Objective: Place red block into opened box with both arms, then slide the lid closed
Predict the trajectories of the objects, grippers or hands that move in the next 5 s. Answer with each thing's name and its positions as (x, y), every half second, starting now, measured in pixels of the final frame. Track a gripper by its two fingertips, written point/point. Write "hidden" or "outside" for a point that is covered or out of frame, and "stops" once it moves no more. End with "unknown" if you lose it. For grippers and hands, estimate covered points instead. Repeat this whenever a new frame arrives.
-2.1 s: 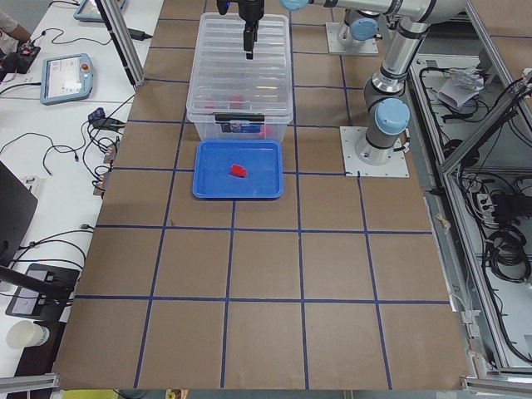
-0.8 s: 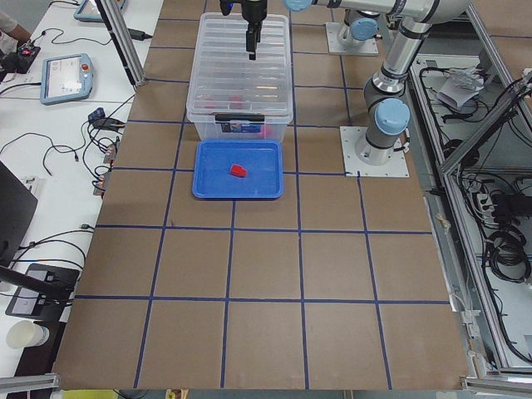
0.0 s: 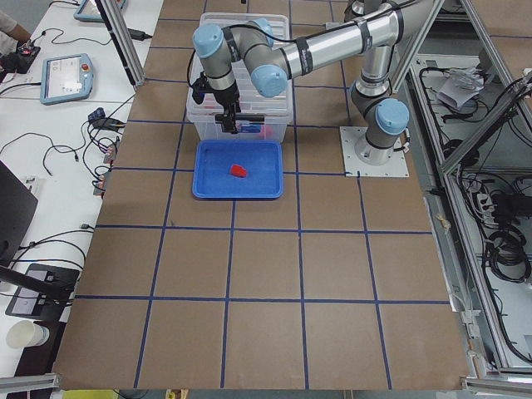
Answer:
red block: (239, 170) (239, 170) (239, 171) (239, 171) (238, 167) (238, 159) (237, 150) (235, 118) (238, 90) (239, 91) (239, 100)
clear ribbed plastic lid: (242, 64) (242, 64) (242, 64) (242, 64) (242, 62) (242, 57) (242, 52) (243, 41) (243, 32) stops
left gripper: (233, 134)/(227, 129) (227, 157)/(227, 151) (224, 173)/(228, 166) (227, 178)/(230, 170) (229, 176)/(233, 169) (231, 166)/(234, 160) (233, 156)/(235, 151) (231, 124)/(233, 119) (234, 96)/(236, 91) (235, 97)/(237, 92) (235, 105)/(237, 100)
right gripper: (244, 3)/(244, 1) (243, 11)/(243, 8) (242, 16)/(242, 13) (241, 17)/(241, 14) (241, 16)/(241, 12) (241, 12)/(241, 8) (240, 8)/(240, 4) outside outside outside outside

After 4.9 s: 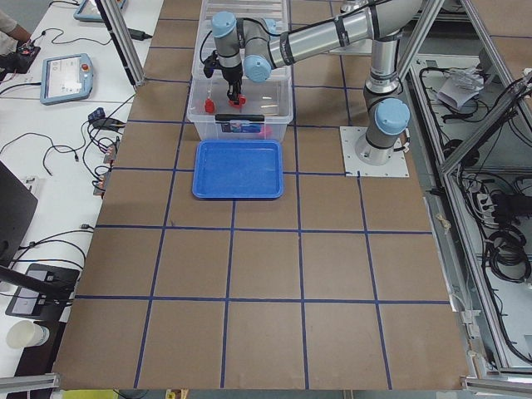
red block: (239, 99) (240, 106) (240, 111) hidden hidden hidden hidden hidden hidden hidden hidden
left gripper: (235, 104)/(237, 99) (236, 111)/(238, 106) (238, 116)/(239, 111) (240, 119)/(241, 113) (242, 121)/(243, 115) (239, 111)/(240, 105) (237, 99)/(235, 93) (235, 88)/(232, 81) (236, 75)/(233, 67) (240, 59)/(239, 53) (241, 57)/(240, 50)

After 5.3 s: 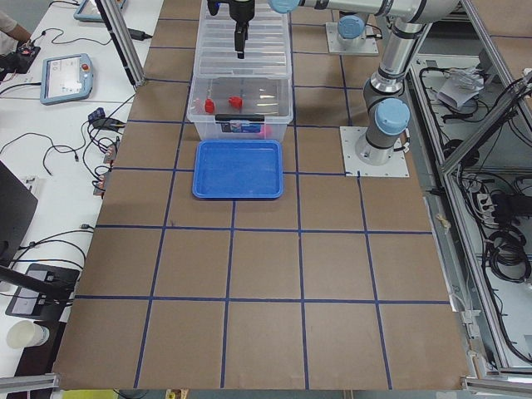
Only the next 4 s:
clear ribbed plastic lid: (244, 31) (243, 36) (243, 42) (242, 49) (242, 57) (242, 62) stops

